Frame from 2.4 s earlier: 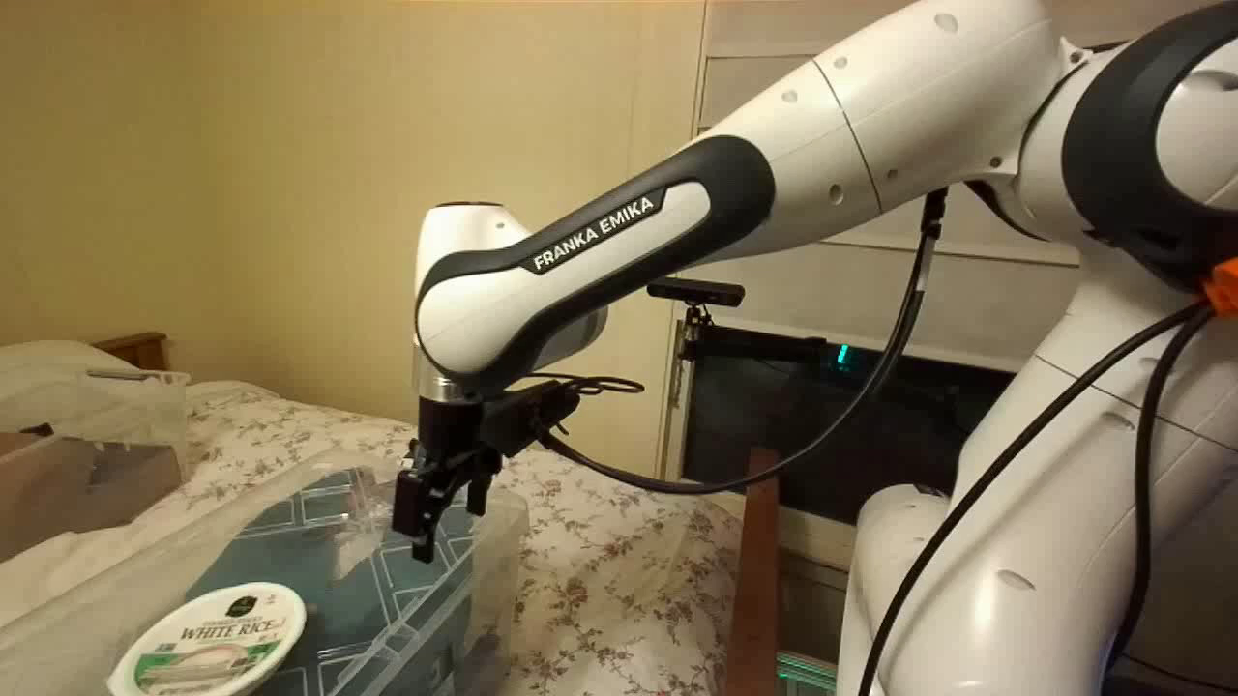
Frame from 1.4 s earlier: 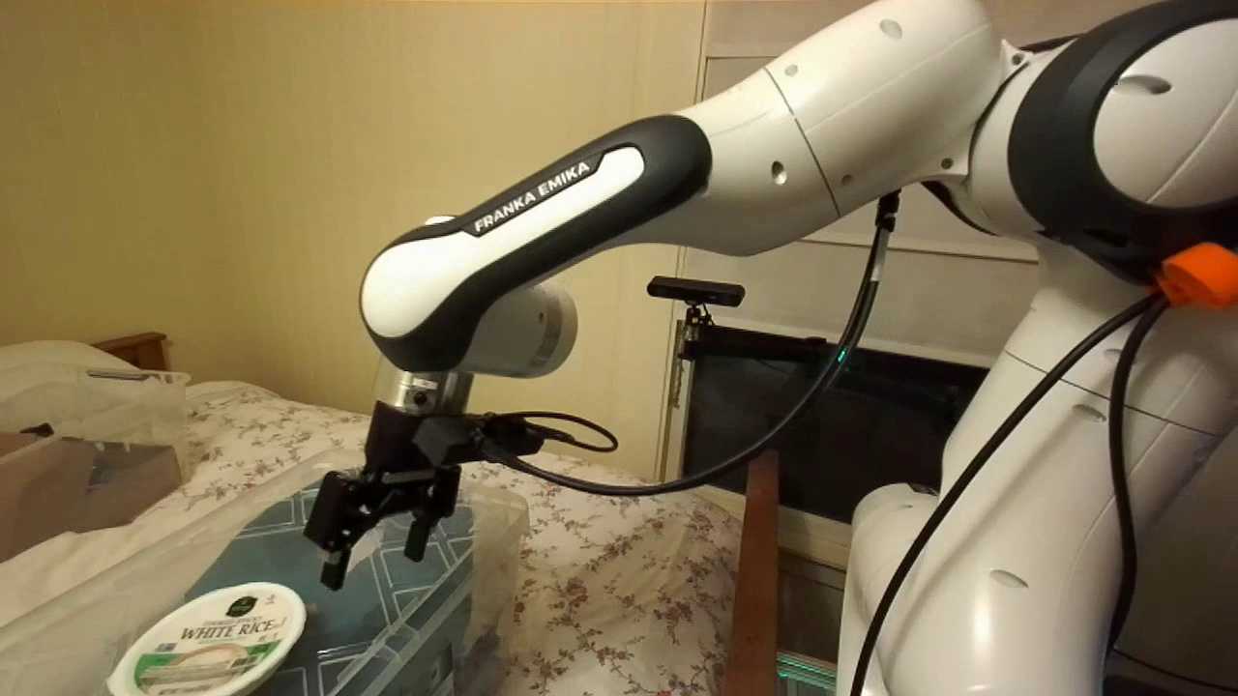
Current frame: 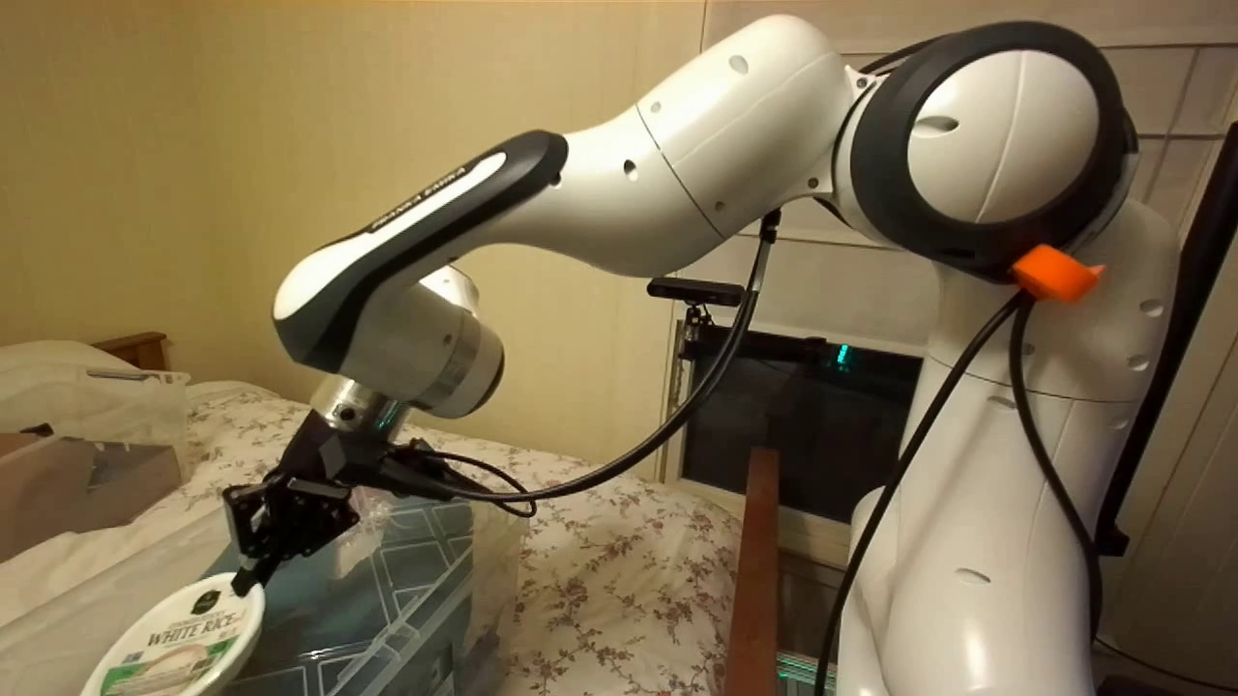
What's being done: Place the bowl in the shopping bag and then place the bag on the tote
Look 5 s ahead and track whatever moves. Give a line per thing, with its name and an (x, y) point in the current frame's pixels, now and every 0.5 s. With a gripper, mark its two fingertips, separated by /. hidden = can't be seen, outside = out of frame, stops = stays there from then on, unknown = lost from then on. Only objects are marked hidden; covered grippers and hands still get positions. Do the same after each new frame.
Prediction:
gripper: (251, 592)/(244, 592) (152, 632)/(143, 633) outside outside outside outside (146, 588)/(43, 673) (311, 527)/(250, 583) (206, 575)/(135, 656) (165, 617)/outside outside

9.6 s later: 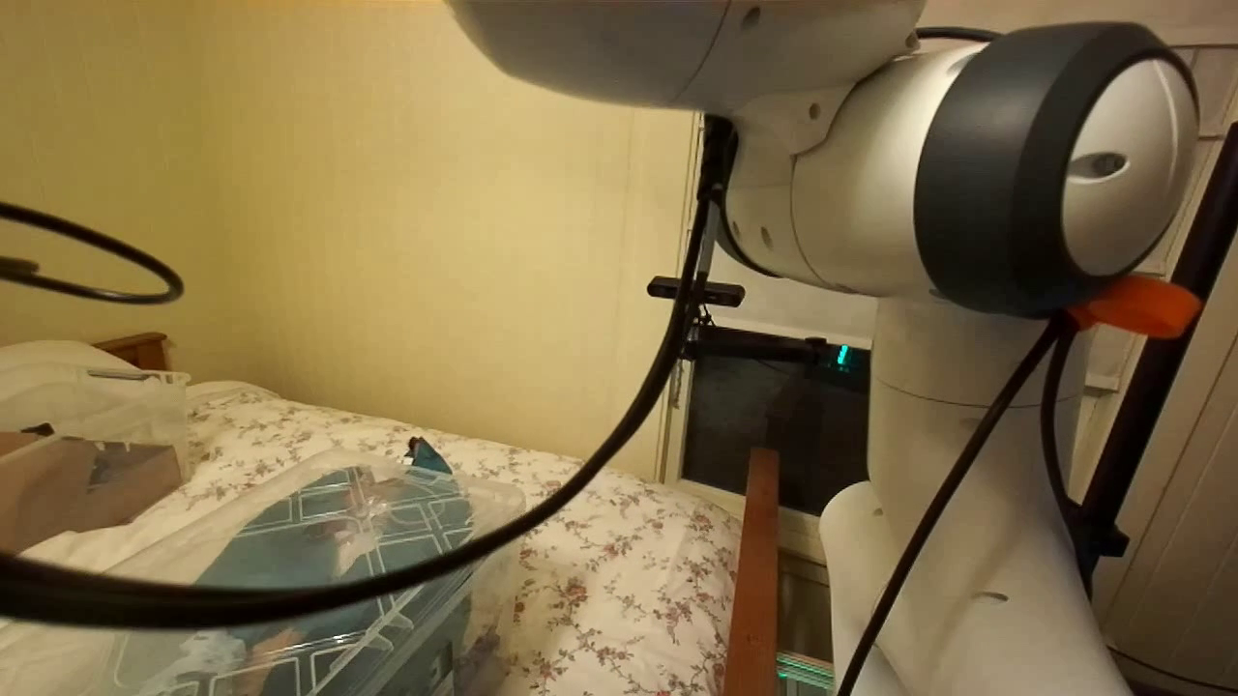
black shopping bag: hidden hidden hidden hidden (23, 526) (51, 507) (96, 476) (145, 494) (179, 521) (195, 526) (186, 518)
gripper: outside outside outside outside outside outside (15, 173)/(5, 172) (145, 278)/(137, 279) (301, 374)/(295, 376) (362, 407)/(354, 411) (311, 300)/(238, 323)

